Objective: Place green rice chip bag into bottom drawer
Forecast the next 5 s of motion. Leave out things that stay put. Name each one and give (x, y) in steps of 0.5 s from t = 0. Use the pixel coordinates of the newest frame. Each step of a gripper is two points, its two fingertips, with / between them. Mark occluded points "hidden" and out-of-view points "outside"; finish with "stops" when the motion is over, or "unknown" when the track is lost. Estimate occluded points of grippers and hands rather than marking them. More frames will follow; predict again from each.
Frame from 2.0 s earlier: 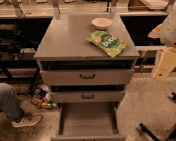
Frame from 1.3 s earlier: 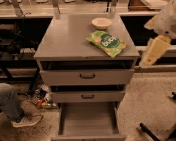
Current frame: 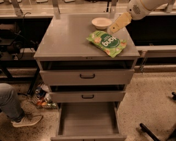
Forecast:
green rice chip bag: (107, 43) (107, 43) (107, 43) (107, 43) (107, 43) (107, 43) (107, 43) (106, 43) (110, 40) (114, 37) (114, 37)
robot gripper with yellow fingers: (109, 33)/(117, 17) (100, 36)/(108, 21) (88, 39)/(97, 24) (88, 38)/(97, 24) (90, 38)/(100, 25) (91, 43)/(100, 29) (92, 46)/(101, 33) (95, 45)/(99, 38) (101, 40)/(103, 36) (106, 37)/(108, 33) (106, 37)/(109, 33)

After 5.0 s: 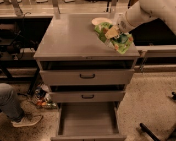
green rice chip bag: (114, 37) (116, 54) (117, 77) (115, 89) (113, 100) (111, 111) (109, 119) (107, 121) (106, 124) (101, 127) (99, 128)
robot gripper with yellow fingers: (106, 37)/(109, 33) (109, 54)/(111, 49) (110, 78)/(112, 72) (108, 90)/(110, 84) (107, 101)/(108, 96) (105, 112)/(106, 106) (102, 120)/(103, 115) (101, 122)/(102, 117) (101, 124)/(102, 119) (96, 127)/(97, 122) (95, 128)/(96, 123)

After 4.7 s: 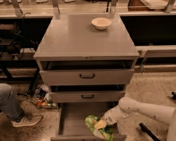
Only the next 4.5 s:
green rice chip bag: (100, 128) (99, 128) (97, 126) (93, 121) (90, 118) (87, 117) (86, 118) (87, 119) stops
robot gripper with yellow fingers: (95, 128)/(96, 123) (94, 128)/(95, 123) (92, 126)/(93, 122) (89, 120)/(90, 116) (86, 117)/(87, 114) (83, 116)/(85, 113) (83, 116)/(84, 114) (82, 118)/(84, 113) (83, 119)/(86, 112) (86, 120)/(89, 112)

